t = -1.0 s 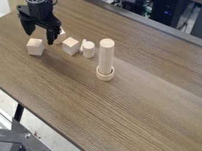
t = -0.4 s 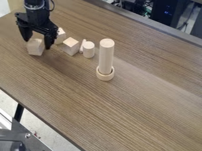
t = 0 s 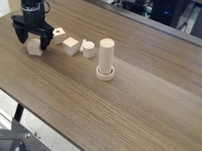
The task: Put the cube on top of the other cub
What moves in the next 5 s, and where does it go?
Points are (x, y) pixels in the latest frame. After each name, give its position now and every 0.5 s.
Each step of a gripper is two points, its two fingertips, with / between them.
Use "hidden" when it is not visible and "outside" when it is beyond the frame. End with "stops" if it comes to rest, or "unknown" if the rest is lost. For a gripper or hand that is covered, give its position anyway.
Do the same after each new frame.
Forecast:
plain wooden cube: (35, 47) (31, 47) (33, 32) (39, 8) (45, 16) (52, 28) (56, 25) (56, 22) (56, 21) (55, 25) (54, 27)
black robot gripper: (23, 44)/(43, 50) (23, 46)/(39, 52) (25, 30)/(42, 36) (31, 7)/(47, 13) (37, 12)/(52, 22) (45, 24)/(59, 34) (49, 22)/(63, 32) (49, 18)/(63, 28) (48, 17)/(63, 27) (47, 20)/(62, 29) (45, 22)/(62, 30)

